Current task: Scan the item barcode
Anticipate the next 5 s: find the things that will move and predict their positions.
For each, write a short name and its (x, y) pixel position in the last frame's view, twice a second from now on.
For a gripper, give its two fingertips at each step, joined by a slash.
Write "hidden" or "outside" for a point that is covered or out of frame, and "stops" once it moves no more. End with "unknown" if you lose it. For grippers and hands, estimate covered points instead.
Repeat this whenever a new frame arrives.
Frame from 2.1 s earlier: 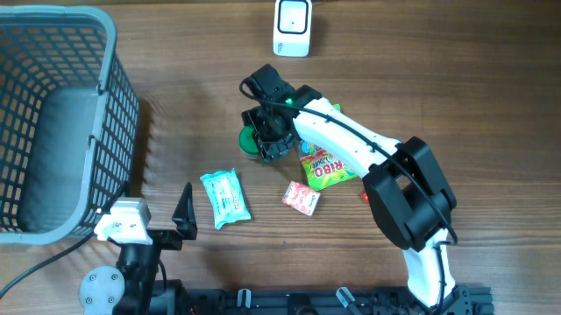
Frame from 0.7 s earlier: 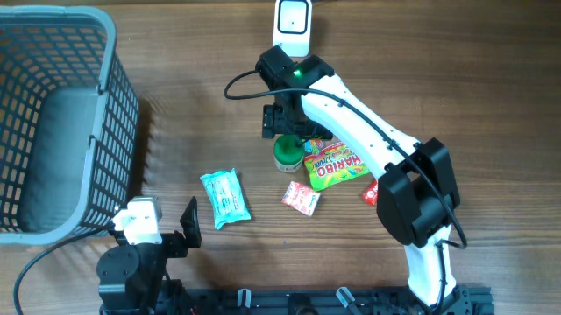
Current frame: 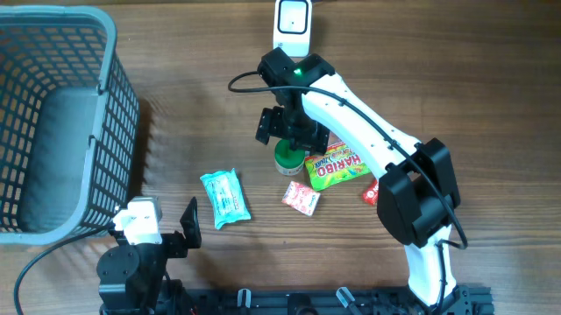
small jar with green lid: (289, 157) (289, 158) (286, 160) (284, 162) (281, 164) hidden hidden hidden (293, 16) hidden (559, 155)
robot's right gripper: (268, 142)/(309, 153) (274, 159)/(313, 163) (272, 154)/(297, 157) (265, 164)/(290, 167) (263, 159)/(289, 161) (255, 100)/(282, 100) (258, 55)/(287, 54) (283, 1)/(309, 5) (279, 2)/(304, 7) (457, 4)/(484, 25) outside

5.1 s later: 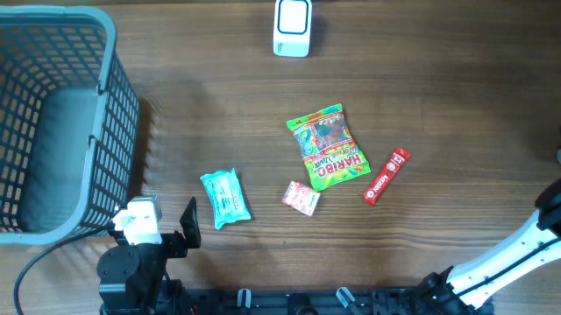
red stick sachet: (386, 176) (386, 176) (386, 176) (386, 176) (379, 171) (362, 157) (358, 151) (373, 155) (341, 167) (334, 176) (328, 184)
green Haribo candy bag: (328, 146) (328, 146) (328, 146) (328, 146) (328, 146) (327, 146) (327, 146) (327, 146) (310, 144) (304, 143) (304, 143)
robot's right gripper: outside (552, 54)/outside (353, 144)/(385, 164) (371, 165)/(394, 183) (374, 159)/(388, 171) (372, 176)/(373, 176) (355, 130)/(382, 145) (375, 155)/(406, 152) (328, 171)/(360, 165) (331, 176)/(357, 183) (347, 176)/(348, 176)

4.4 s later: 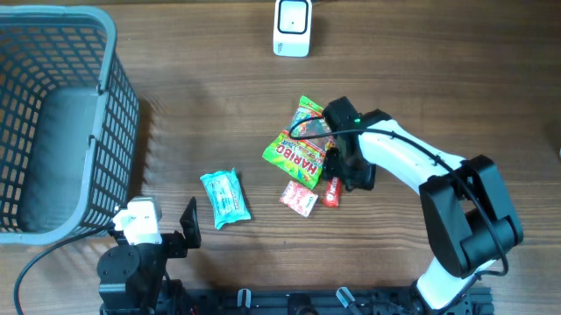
red stick sachet: (336, 175) (329, 182) (304, 180) (273, 160) (274, 144) (294, 130) (330, 142) (330, 140) (323, 142) (297, 139) (259, 120)
robot's right gripper: (329, 178)/(356, 184) (346, 173)/(348, 174) (307, 181)/(307, 182) (259, 153)/(259, 152) (255, 140)/(255, 140) (293, 125)/(293, 125) (316, 131)/(354, 124) (321, 129)/(339, 134) (322, 142)/(344, 150) (307, 141)/(307, 141) (248, 111)/(248, 109)

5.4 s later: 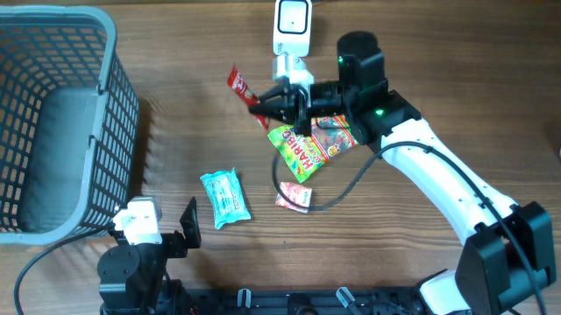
red stick sachet: (248, 97) (266, 67) (285, 47) (373, 74) (505, 123) (556, 143) stops
green Haribo candy bag: (315, 139) (315, 139) (315, 139) (315, 139) (315, 139) (315, 139) (314, 139) (302, 132) (278, 125) (249, 107) (243, 131)
robot's right gripper: (252, 110)/(252, 109) (288, 101)/(289, 101) (290, 49)/(291, 49) (334, 71)/(335, 71) (549, 130)/(550, 131) (398, 89)/(431, 112) (301, 132)/(331, 157) (321, 140)/(325, 145) (267, 123)/(267, 123) (243, 102)/(243, 100) (234, 128)/(233, 125)

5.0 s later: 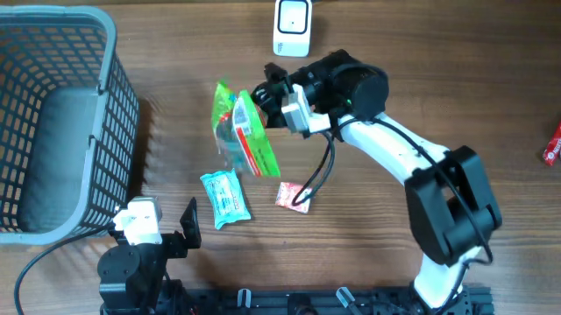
green Haribo candy bag: (243, 131) (235, 126) (248, 83) (260, 41) (338, 33) (455, 58) (534, 109) (532, 112) stops
robot's right gripper: (234, 128)/(233, 125) (225, 124)/(224, 122) (242, 92)/(243, 92) (276, 4)/(276, 5) (273, 30)/(274, 31) (497, 50)/(498, 51) (519, 75)/(552, 104) (301, 82)/(342, 101) (275, 106)/(318, 118) (279, 169)/(318, 184) (280, 182)/(319, 194)

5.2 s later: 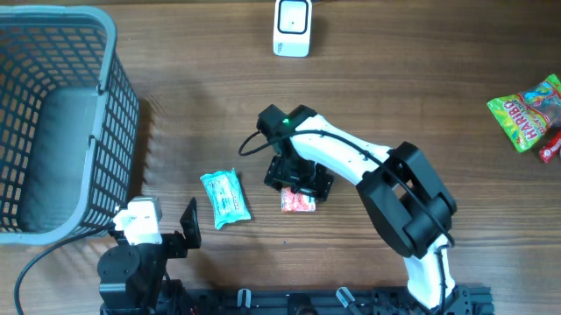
small pink and white packet: (298, 199) (288, 197) (276, 188) (269, 164) (263, 126) (257, 88) (295, 26) (298, 6) hidden hidden hidden
robot's right gripper: (280, 189)/(317, 201) (275, 193)/(300, 201) (273, 174)/(295, 185) (251, 165)/(267, 180) (241, 118)/(250, 137) (244, 77)/(254, 83) (295, 20)/(313, 23) (289, 2)/(305, 5) (286, 4)/(303, 8) (392, 14)/(411, 21) (495, 67)/(522, 92)

